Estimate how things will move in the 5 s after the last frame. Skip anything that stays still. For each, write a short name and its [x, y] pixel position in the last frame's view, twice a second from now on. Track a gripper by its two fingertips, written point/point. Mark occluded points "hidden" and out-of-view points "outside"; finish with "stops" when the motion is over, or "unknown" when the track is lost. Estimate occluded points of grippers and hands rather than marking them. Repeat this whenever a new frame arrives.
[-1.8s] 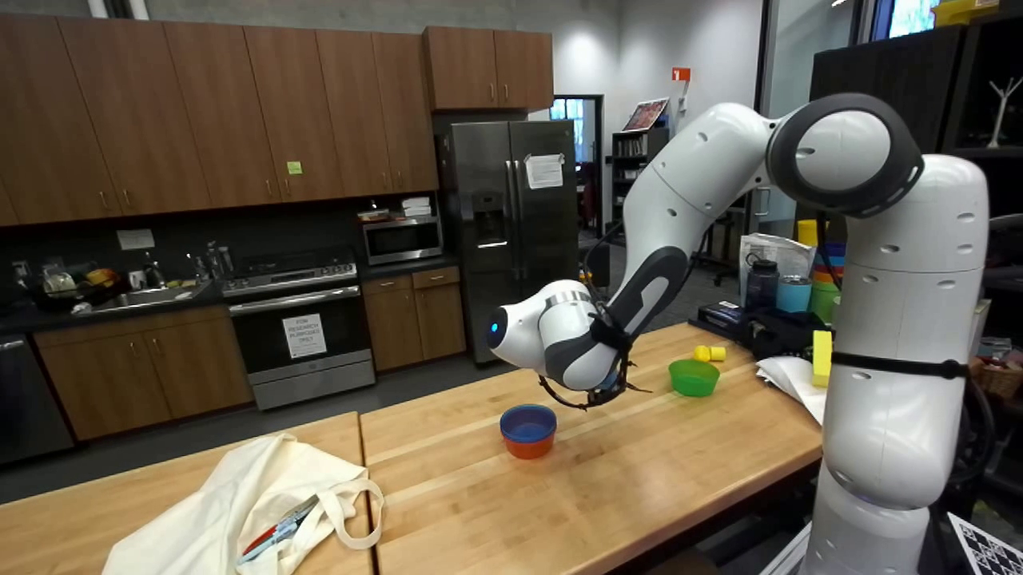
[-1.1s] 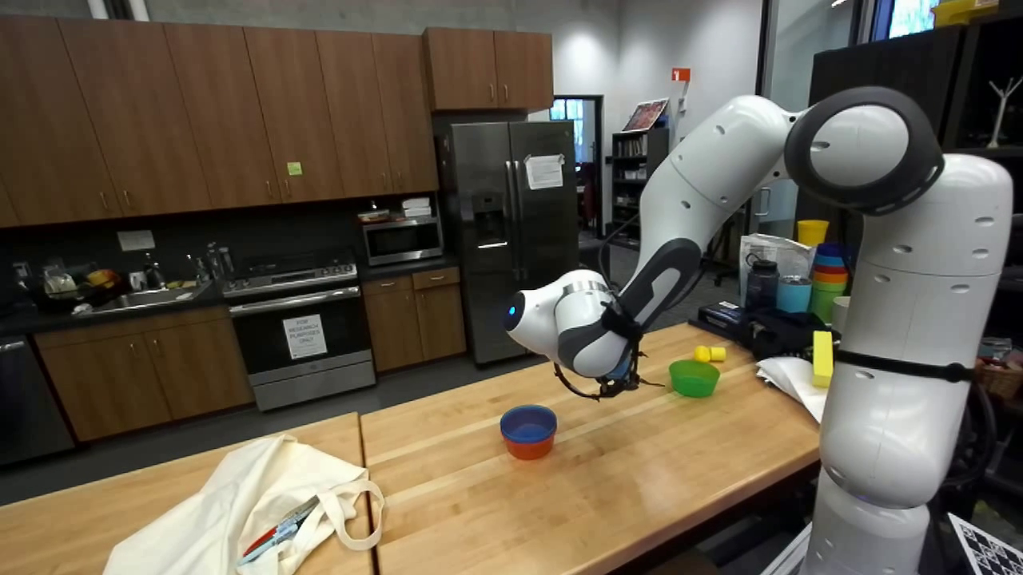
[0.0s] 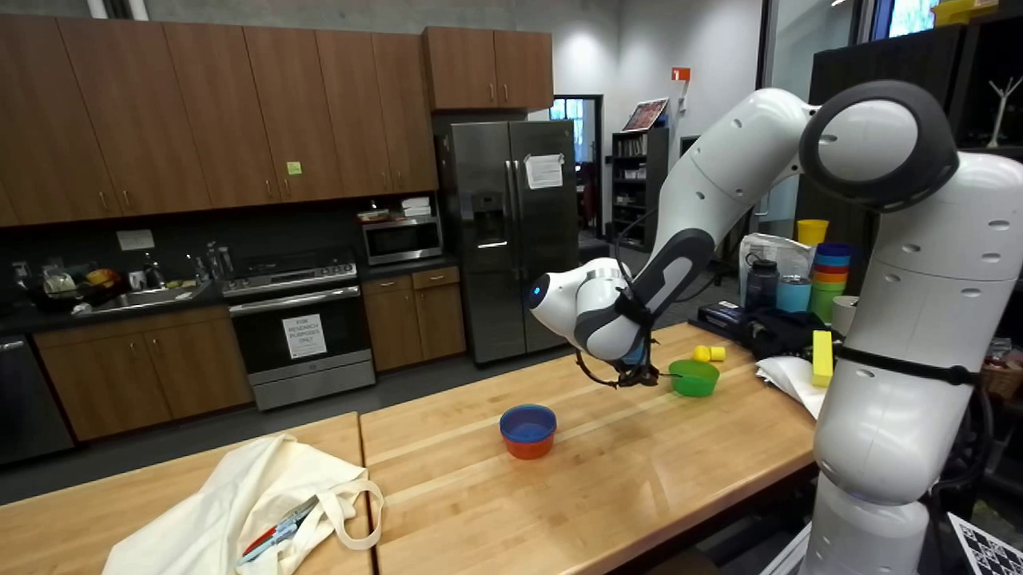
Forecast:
gripper: [655, 375]/[654, 378] [663, 374]/[663, 376] [665, 374]/[664, 376] [665, 373]/[665, 376] [662, 374]/[662, 377] [662, 374]/[661, 377] [664, 373]/[664, 376] [668, 370]/[668, 373] [672, 365]/[672, 368] stops

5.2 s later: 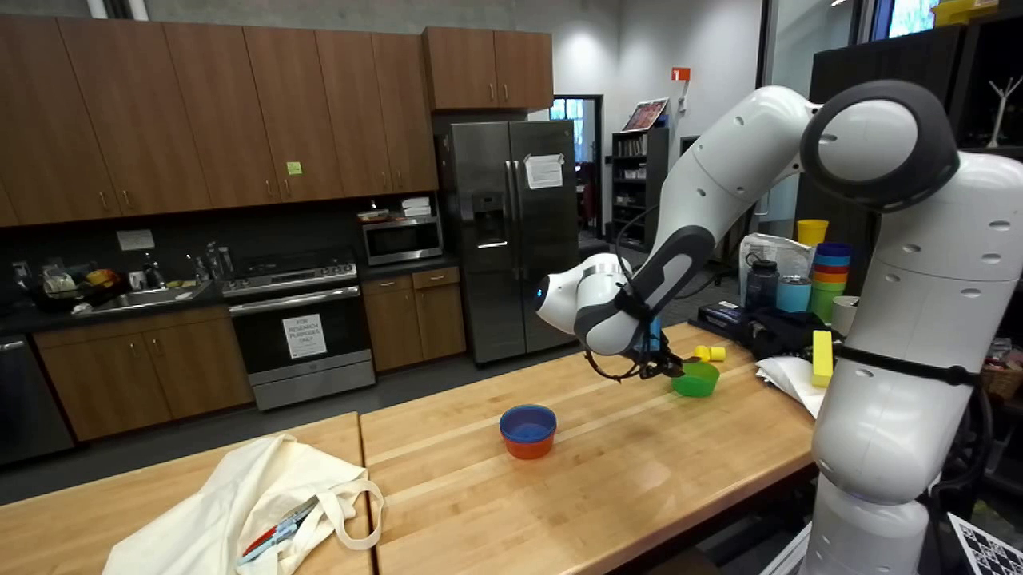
toy strawberry: [673, 364] [680, 364] [687, 364] stops
gripper: [678, 364]/[678, 367] [684, 363]/[684, 366] [695, 364]/[694, 367] stops

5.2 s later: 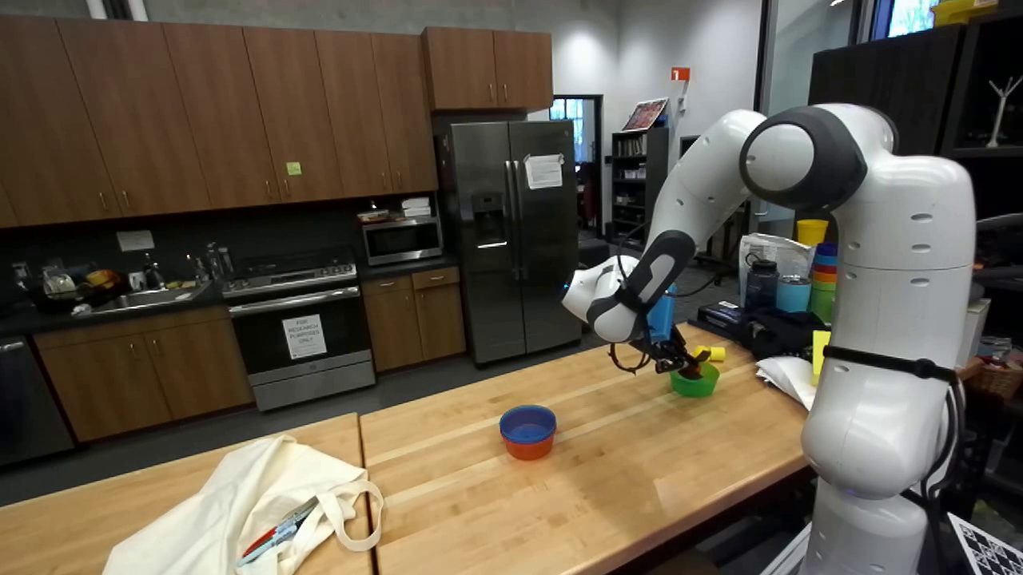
green bowl: [694, 377] [694, 378] [695, 378] [694, 380] [677, 377] [641, 374] [619, 374] stops
toy strawberry: [691, 371] [687, 372] [683, 374] [679, 374] [664, 375] hidden hidden hidden hidden hidden hidden
gripper: [696, 365]/[695, 368] [693, 366]/[693, 369] [689, 367]/[689, 370] [686, 368]/[686, 370] [678, 370]/[678, 372] [644, 382]/[644, 384] [628, 386]/[627, 388] stops

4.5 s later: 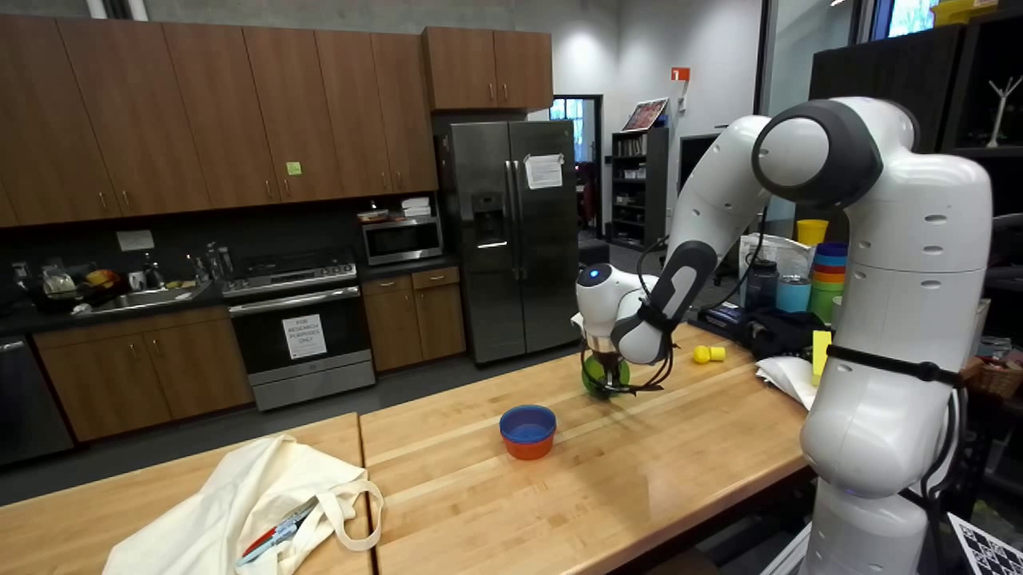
green bowl: [606, 374] [613, 375] [610, 376] [581, 377] hidden [571, 375] [571, 375] [571, 375] [572, 375] hidden hidden
toy strawberry: hidden hidden [653, 380] [696, 382] [717, 386] [720, 396] [723, 399] [711, 397] stops
blue bowl: [527, 425] [527, 425] [527, 425] [527, 425] [526, 425] [514, 431] [504, 441] [502, 442] [490, 453] stops
orange bowl: [529, 439] [529, 439] [529, 439] [529, 439] [528, 439] [515, 446] [499, 458] [497, 461] [490, 470] stops
gripper: [616, 388]/[616, 390] [620, 388]/[620, 390] [646, 380]/[646, 383] [651, 381]/[651, 384] [631, 401]/[632, 404] [593, 406]/[595, 409] [580, 417]/[585, 424] [580, 417]/[585, 423] [580, 407]/[591, 424] [582, 379]/[596, 414] [585, 368]/[594, 403]

